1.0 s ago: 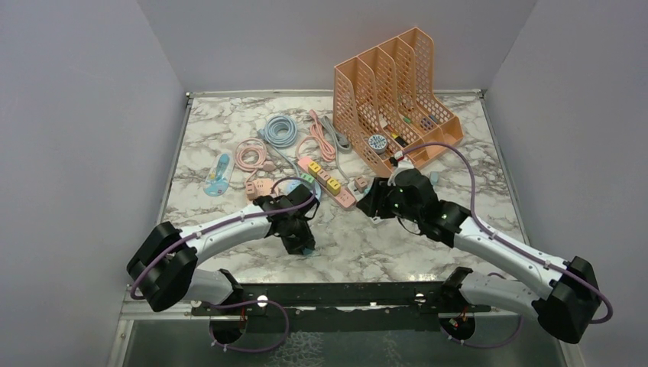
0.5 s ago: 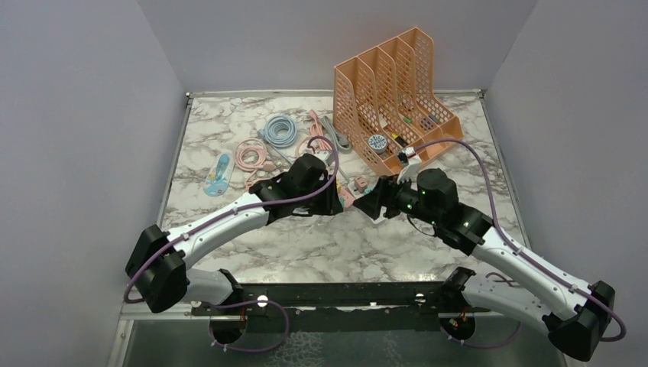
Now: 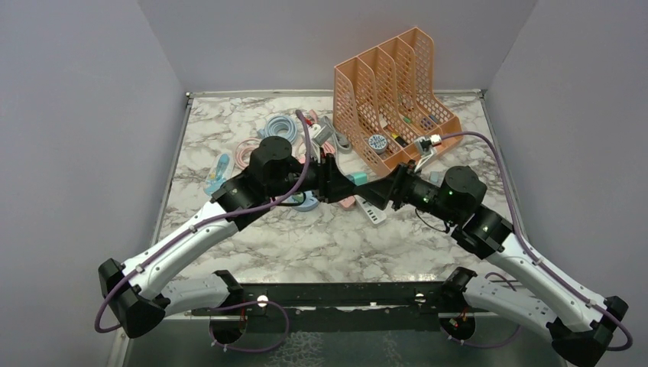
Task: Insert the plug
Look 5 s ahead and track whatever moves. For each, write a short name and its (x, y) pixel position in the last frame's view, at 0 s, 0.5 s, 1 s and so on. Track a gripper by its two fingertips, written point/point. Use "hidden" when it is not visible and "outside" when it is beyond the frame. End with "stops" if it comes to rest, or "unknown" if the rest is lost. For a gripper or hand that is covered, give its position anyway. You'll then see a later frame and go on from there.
teal plug adapter: (357, 179) (354, 182) (348, 180) (349, 182) (347, 186) hidden hidden hidden hidden hidden (342, 195)
robot's left gripper: (356, 185)/(361, 189) (353, 188)/(355, 195) (347, 183)/(354, 193) (294, 183)/(318, 186) (270, 177)/(295, 173) (269, 181)/(293, 176) (268, 181)/(292, 175) (266, 181)/(293, 175) (265, 178)/(292, 174) (263, 180)/(292, 176) (257, 175)/(288, 172)
robot's right gripper: (355, 187)/(365, 184) (361, 186)/(360, 180) (351, 183)/(351, 180) (350, 179)/(356, 176) (345, 182)/(350, 178) (348, 195)/(352, 191) (343, 194)/(348, 190) (341, 196)/(346, 192) (339, 198)/(344, 194) (335, 198)/(346, 191) (340, 182)/(364, 177)

